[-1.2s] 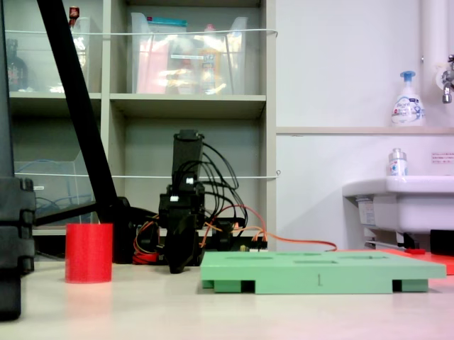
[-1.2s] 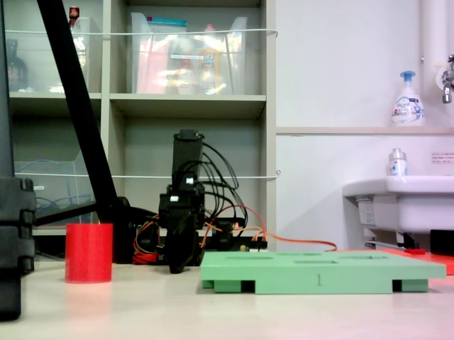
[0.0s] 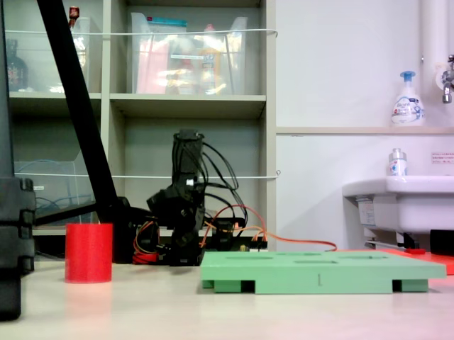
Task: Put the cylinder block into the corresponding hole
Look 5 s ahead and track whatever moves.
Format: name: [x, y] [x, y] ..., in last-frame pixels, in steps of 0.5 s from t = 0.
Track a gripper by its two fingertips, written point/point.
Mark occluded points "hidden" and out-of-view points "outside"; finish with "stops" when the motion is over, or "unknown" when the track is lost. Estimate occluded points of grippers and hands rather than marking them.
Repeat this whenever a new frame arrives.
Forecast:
red cylinder block: [89, 253] [89, 253] [89, 253] [89, 253] [89, 253] [90, 253] [91, 254] [91, 254] [93, 255] [102, 231] [144, 226]
black robot gripper: [171, 239]/[169, 235] [132, 203]/[132, 198] [107, 223]/[121, 223] [94, 242]/[124, 245] [87, 247]/[123, 253] [86, 248]/[124, 255] [81, 249]/[117, 254] [74, 248]/[106, 253] [73, 247]/[107, 251] [74, 227]/[117, 227] [116, 223]/[163, 221]

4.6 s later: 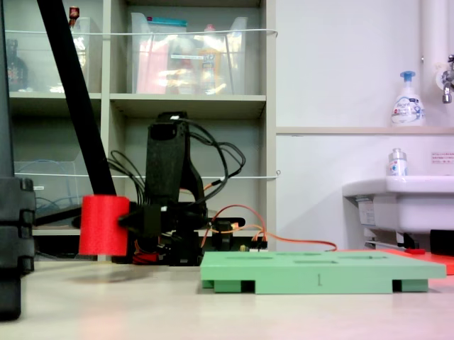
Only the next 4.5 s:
red cylinder block: [104, 225] [154, 226] [204, 226] [244, 227] [249, 231] [248, 240] [249, 249] [247, 252] stops
black robot gripper: [74, 222]/[120, 222] [126, 223]/[174, 221] [179, 224]/[227, 220] [222, 225]/[272, 220] [225, 229]/[277, 225] [224, 239]/[277, 237] [220, 237]/[276, 233] [197, 199]/[261, 196] [169, 189]/[190, 184] [169, 238]/[168, 234]

